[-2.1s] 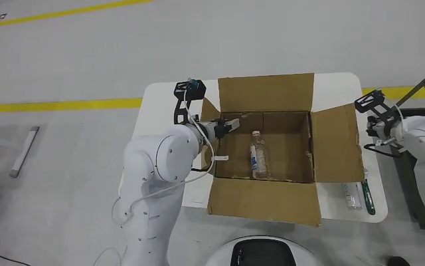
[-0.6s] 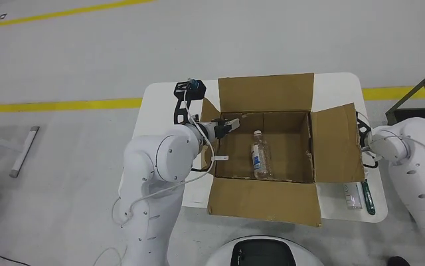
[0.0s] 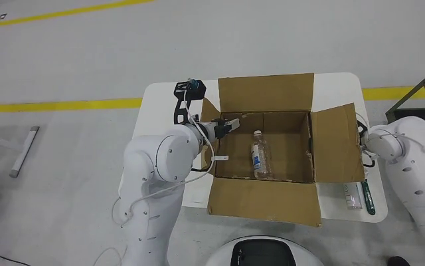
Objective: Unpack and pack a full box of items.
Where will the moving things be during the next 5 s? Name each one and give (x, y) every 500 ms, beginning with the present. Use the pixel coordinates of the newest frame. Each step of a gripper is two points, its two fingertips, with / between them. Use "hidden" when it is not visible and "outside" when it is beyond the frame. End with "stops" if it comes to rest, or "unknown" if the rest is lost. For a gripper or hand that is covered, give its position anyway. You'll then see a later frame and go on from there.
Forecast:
clear plastic water bottle: (261, 156) (261, 156) (261, 156) (261, 156) (261, 156) (257, 156) (247, 156) stops
round metal flange: hidden hidden (362, 107) (328, 116) (287, 144) (273, 157) (263, 159) (259, 161) stops
robot's left gripper: (195, 123)/(240, 122) (195, 123)/(240, 122) (195, 123)/(240, 122) (180, 117)/(224, 111) (157, 119)/(198, 105) stops
robot's right gripper: (341, 147)/(355, 140) (345, 145)/(350, 142) (360, 112)/(365, 112) (339, 104)/(341, 103) (280, 148)/(283, 145) (271, 157)/(274, 153) (261, 158)/(264, 155) (256, 158)/(259, 154) (253, 163)/(259, 154) (260, 139)/(268, 131) (387, 94)/(388, 94)

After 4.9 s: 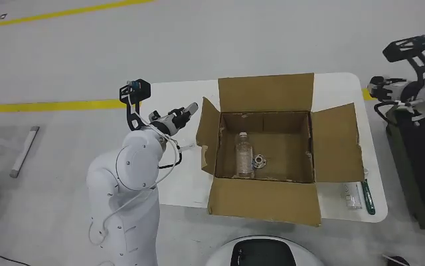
white spray bottle: (351, 190) (351, 190) (351, 190) (351, 190) (351, 190) (351, 190) (351, 190) (351, 190) (351, 190) (347, 179) (342, 161)
robot's right gripper: (368, 87)/(368, 87) (409, 139)/(409, 139) (401, 147)/(401, 147) (387, 183)/(388, 183) (379, 185)/(379, 185) (348, 187)/(371, 187) (341, 188)/(368, 187) (338, 191)/(364, 190) (339, 191)/(359, 191) (352, 173)/(363, 175) (384, 139)/(382, 143)

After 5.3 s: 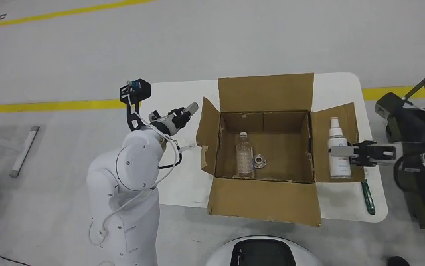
white spray bottle: (339, 150) (305, 151) (272, 152) (267, 155) stops
robot's right gripper: (329, 152)/(331, 154) (275, 154)/(285, 154) (266, 152)/(276, 151) (262, 156)/(272, 156) (251, 156)/(275, 155) (258, 134)/(277, 135) (370, 99)/(370, 99) (414, 146)/(416, 146) (372, 181)/(391, 180) (363, 189)/(388, 187) (362, 192)/(383, 190)

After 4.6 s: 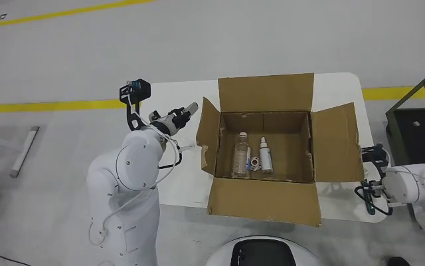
green-handled adjustable wrench: (367, 191) (367, 191) (365, 189) (361, 183) (368, 160) (373, 138) (344, 139) (293, 148) (283, 150) (277, 154) (278, 156)
robot's right gripper: (363, 191)/(387, 189) (362, 192)/(382, 191) (359, 195)/(378, 193) (365, 193)/(366, 193) (361, 165)/(362, 165) (390, 127)/(390, 128) (328, 151)/(328, 152) (290, 150)/(291, 150) (278, 150)/(279, 150) (265, 152)/(283, 153) (247, 141)/(281, 140)

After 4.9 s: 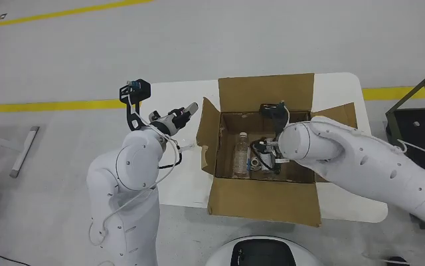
robot's right gripper: (246, 146)/(283, 147) (281, 121)/(282, 121) (281, 121)/(281, 121) (281, 121)/(281, 121) (272, 123)/(285, 122) (276, 93)/(304, 85) (379, 77)/(379, 78) (370, 122)/(370, 122) (321, 124)/(321, 124) (285, 154)/(285, 154) (279, 152)/(279, 152)

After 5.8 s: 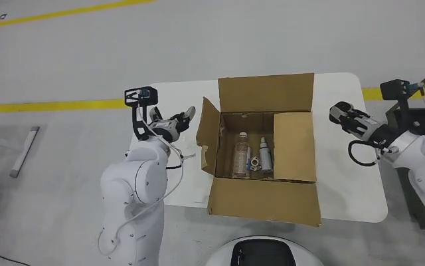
robot's left gripper: (155, 114)/(196, 110) (178, 129)/(179, 129) (207, 131)/(207, 131) (229, 138)/(229, 138) (232, 141)/(233, 142) (229, 140)/(229, 140) (188, 128)/(223, 136) (155, 137)/(197, 139) (156, 137)/(197, 139) (162, 158)/(201, 173) (161, 162)/(200, 178)
robot's right gripper: (329, 108)/(329, 108) (344, 110)/(344, 110) (348, 108)/(348, 108) (330, 93)/(330, 93) (313, 88)/(313, 88) (300, 86)/(301, 87) (304, 86)/(304, 86) (299, 107)/(299, 107) (293, 130)/(293, 130) (286, 135)/(287, 135) (286, 135)/(286, 135)

